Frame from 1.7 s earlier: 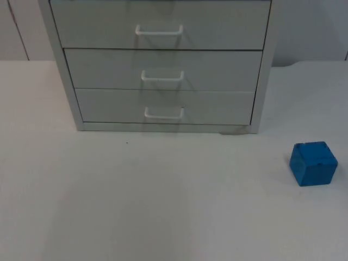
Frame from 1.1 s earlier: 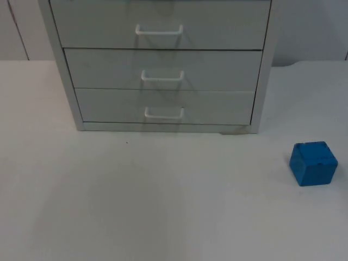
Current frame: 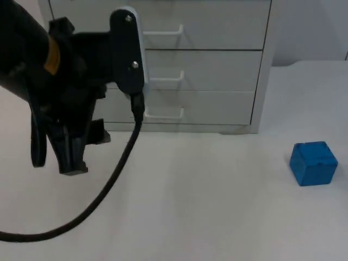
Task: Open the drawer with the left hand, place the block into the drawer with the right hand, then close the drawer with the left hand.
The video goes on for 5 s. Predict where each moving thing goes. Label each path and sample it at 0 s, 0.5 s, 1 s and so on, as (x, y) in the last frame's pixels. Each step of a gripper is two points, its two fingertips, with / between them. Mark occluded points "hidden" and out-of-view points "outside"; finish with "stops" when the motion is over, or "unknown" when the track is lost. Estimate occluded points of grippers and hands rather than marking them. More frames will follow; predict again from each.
grey drawer with white handle: (164, 107) (164, 107) (164, 107) (164, 107) (164, 107) (163, 117) (162, 127) (161, 134) (160, 140) stops
robot's left gripper: (96, 101)/(100, 135) (146, 112)/(145, 144) (159, 111)/(158, 139) (158, 104)/(158, 131) (158, 113)/(158, 138) (157, 123)/(157, 126) (148, 173)/(148, 176) (145, 203)/(145, 206) (148, 202)/(147, 210) (152, 192)/(149, 225) (163, 173)/(164, 209)

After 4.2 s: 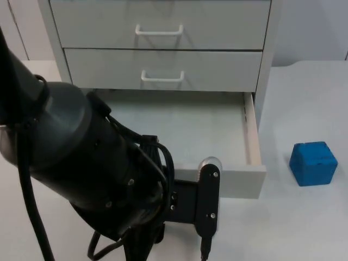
blue block: (313, 164) (313, 164) (313, 164) (313, 164) (313, 164) (313, 164) (313, 164) (313, 164) (313, 164) (313, 164) (323, 145)
robot's left gripper: (151, 195)/(149, 225) (153, 189)/(150, 223) (163, 168)/(168, 205) (99, 148)/(126, 167) outside/(34, 121) outside/(3, 100) outside outside stops
robot's right gripper: outside outside outside outside outside outside outside outside (337, 152)/outside (296, 160)/(343, 156) (302, 164)/(328, 162)

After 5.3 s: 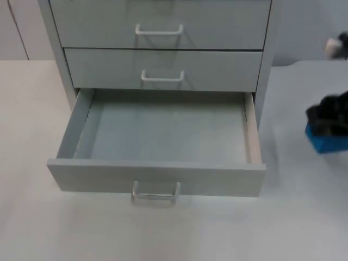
blue block: (330, 131) (314, 117) (297, 104) (268, 97) (202, 120) (197, 138) stops
robot's right gripper: (317, 131)/(345, 128) outside (345, 60)/outside (245, 87)/(278, 83) (183, 125)/(210, 123) (180, 141)/(206, 138) (169, 116)/(208, 116) (198, 102)/(243, 100) (248, 129)/(296, 123) (307, 127)/outside outside

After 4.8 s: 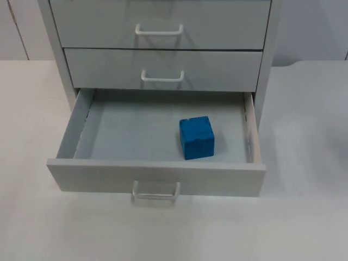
grey drawer with white handle: (160, 142) (160, 142) (160, 142) (160, 142) (160, 142) (160, 142) (160, 142) (160, 142) (160, 138) (162, 125) (163, 115)
blue block: (197, 138) (197, 138) (197, 138) (197, 138) (197, 138) (197, 138) (197, 138) (197, 138) (197, 130) (197, 111) (197, 99)
robot's left gripper: outside outside outside outside (72, 163)/(72, 163) (123, 179)/(123, 179) (133, 176)/(133, 176) (144, 182)/(144, 182) (157, 180)/(157, 180) (160, 144)/(160, 144) (158, 124)/(158, 124)

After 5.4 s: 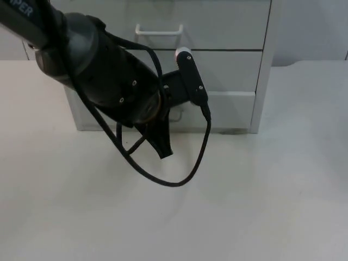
robot's left gripper: (153, 113)/(153, 113) (151, 111)/(151, 111) (141, 116)/(141, 116) (140, 148)/(140, 148) (74, 116)/(74, 116) outside outside outside stops

